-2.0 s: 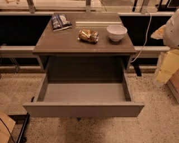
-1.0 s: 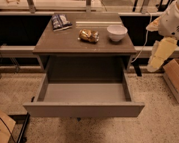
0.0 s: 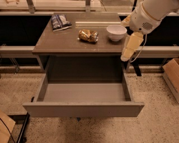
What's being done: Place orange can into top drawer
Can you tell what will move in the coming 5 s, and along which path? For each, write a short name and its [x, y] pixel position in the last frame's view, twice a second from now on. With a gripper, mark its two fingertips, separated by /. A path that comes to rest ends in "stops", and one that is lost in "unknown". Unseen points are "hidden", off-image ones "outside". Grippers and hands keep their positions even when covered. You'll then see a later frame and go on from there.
robot gripper with yellow fingers: [124, 59]/[121, 24] [118, 53]/[116, 20] [112, 50]/[113, 19] [107, 49]/[110, 18] [102, 45]/[108, 17] [97, 43]/[104, 17] [93, 42]/[99, 18] [90, 43]/[96, 21] [89, 45]/[95, 25] [89, 44]/[93, 30] [92, 41]/[95, 30]

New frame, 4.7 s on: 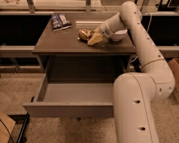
crumpled orange can: [88, 36] [90, 34] [92, 31] [99, 27] [103, 27] [99, 39] [95, 51] [93, 71] [89, 84] [88, 83] [87, 82]
robot gripper with yellow fingers: [89, 43]/[93, 32] [93, 40]/[96, 29] [96, 38]/[99, 26] [103, 35]/[106, 21] [108, 38]/[112, 21] [104, 48]/[108, 32] [101, 59]/[104, 43] [100, 78]/[101, 63] [96, 90]/[96, 77] [93, 90]/[95, 77] [91, 88]/[93, 75]

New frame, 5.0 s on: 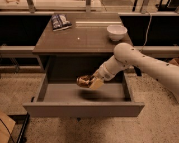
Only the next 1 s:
robot gripper with yellow fingers: [91, 88]/[93, 75] [89, 89]/[92, 76] [88, 90]/[91, 77]

